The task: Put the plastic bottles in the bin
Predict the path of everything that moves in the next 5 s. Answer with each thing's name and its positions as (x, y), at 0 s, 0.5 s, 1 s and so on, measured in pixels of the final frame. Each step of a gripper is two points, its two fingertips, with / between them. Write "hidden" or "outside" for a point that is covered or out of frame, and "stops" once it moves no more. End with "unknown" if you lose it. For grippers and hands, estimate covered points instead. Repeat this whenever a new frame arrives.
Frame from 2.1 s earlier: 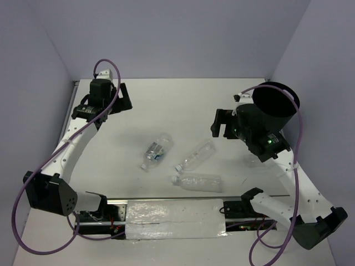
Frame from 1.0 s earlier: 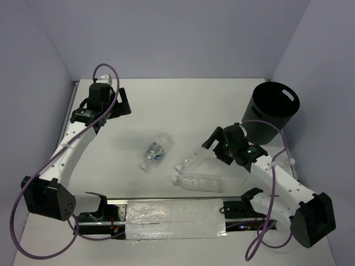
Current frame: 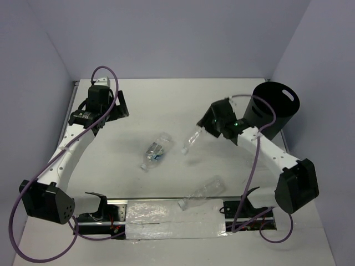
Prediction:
clear plastic bottle: (197, 135) (270, 73) hidden hidden hidden (270, 104) stops
clear plastic bottle: (203, 193) (194, 178) (194, 177) (194, 177) (194, 177) (194, 177) (194, 177) (195, 158) (201, 140) (205, 141) (225, 127)
robot's left gripper: (107, 115)/(127, 110) (109, 115)/(129, 111) (112, 116)/(131, 112) (114, 118)/(133, 114) (141, 128)/(159, 133) (176, 176)/(188, 192) (179, 177)/(190, 191) (181, 163)/(191, 173) (191, 151)/(201, 159) (191, 151)/(202, 159) (185, 133)/(201, 144)
robot's right gripper: (198, 123)/(207, 129) (277, 60)/(290, 71) (294, 75)/(312, 89) (250, 79)/(273, 89) (220, 135)/(241, 141) (240, 109)/(260, 121) (247, 109)/(267, 122) (237, 116)/(256, 128) (209, 113)/(224, 124) (206, 123)/(217, 130) (227, 91)/(239, 98)

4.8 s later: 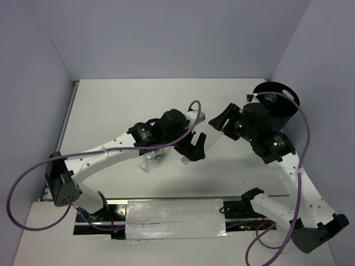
clear plastic bottle: (206, 141) (248, 110) (288, 80) hidden hidden hidden hidden (278, 111) (278, 111) hidden hidden
plastic bottle with blue label: (157, 151) (157, 151) (157, 151) (157, 151) (157, 152) (159, 149) (172, 130) (182, 119) (184, 119) (235, 93) hidden
robot's left gripper: (191, 146)/(205, 157) (160, 116)/(178, 123) (141, 120)/(160, 121) (138, 134)/(157, 135) (140, 149)/(158, 151) (149, 154)/(164, 159) (166, 128)/(179, 132) (174, 125)/(185, 129) (173, 125)/(187, 130) (163, 120)/(179, 126) (156, 117)/(173, 122)
robot's right gripper: (210, 121)/(220, 127) (263, 58)/(277, 68) (304, 62)/(318, 73) (288, 78)/(301, 87) (280, 73)/(300, 87) (284, 69)/(306, 86) (222, 85)/(241, 92) (188, 98)/(204, 103) (179, 107)/(190, 110) (222, 71)/(238, 76) (314, 76)/(328, 90)

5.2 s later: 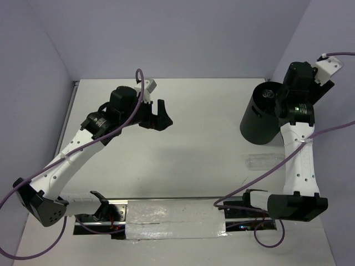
clear plastic bottle: (270, 162) (270, 162) (270, 162) (270, 162) (270, 162) (270, 162) (270, 162) (267, 162) (260, 159) (236, 151) (203, 134)
robot's left gripper: (156, 118)/(173, 122) (156, 120)/(173, 124) (158, 122)/(175, 126) (159, 124)/(175, 129) (159, 126)/(175, 130) (158, 127)/(174, 132) (158, 128)/(174, 133) (158, 128)/(174, 133) (155, 122)/(172, 126) (141, 104)/(160, 101) (137, 100)/(156, 95)
robot's right gripper: (306, 81)/(320, 93) (293, 86)/(311, 99) (302, 76)/(323, 94) (279, 116)/(295, 135) (258, 148)/(266, 167) (252, 152)/(260, 171) (254, 152)/(260, 170) (253, 157)/(257, 170) (244, 152)/(248, 165) (224, 140)/(227, 154) (174, 128)/(184, 135)

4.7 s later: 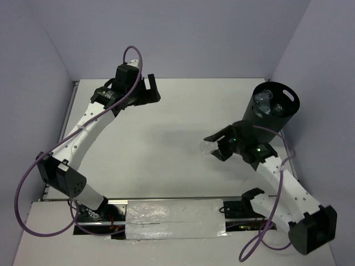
clear plastic bottle: (221, 145) (187, 124) (172, 117) (171, 120) (171, 121) (164, 120) (161, 115) (161, 111) (160, 108) (160, 106) (184, 98)
robot's left gripper: (141, 100)/(160, 97) (140, 105)/(157, 98) (154, 108)/(166, 98) (159, 107)/(169, 98) (166, 105)/(170, 101) (152, 106)/(157, 101) (144, 114)/(145, 106) (144, 109)/(144, 101) (144, 109)/(143, 101) (144, 108)/(144, 99) (145, 103)/(149, 85)
robot's right gripper: (204, 139)/(210, 151) (167, 128)/(178, 130) (172, 136)/(184, 134) (170, 137)/(182, 134) (170, 138)/(182, 135) (174, 127)/(194, 124) (179, 118)/(197, 120) (170, 112)/(185, 115) (162, 108)/(176, 111) (163, 106)/(175, 109) (171, 99)/(185, 103)

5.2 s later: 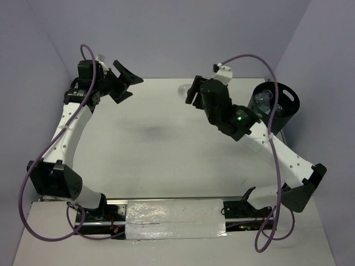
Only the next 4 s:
clear plastic bottle: (195, 94) (262, 83) (291, 103) hidden (280, 100) (286, 101) hidden (288, 100) (288, 100)
robot's left gripper: (133, 94)/(143, 80) (119, 101)/(133, 90) (119, 101)/(134, 91) (118, 103)/(133, 93) (120, 102)/(135, 92) (119, 100)/(134, 90) (110, 103)/(128, 95) (100, 103)/(120, 95) unknown
robot's right gripper: (190, 90)/(206, 94) (281, 72)/(298, 84) (295, 92)/(312, 104) (285, 93)/(300, 104) (281, 86)/(300, 99) (280, 71)/(300, 85) (234, 82)/(256, 89) (197, 99)/(218, 100) unknown

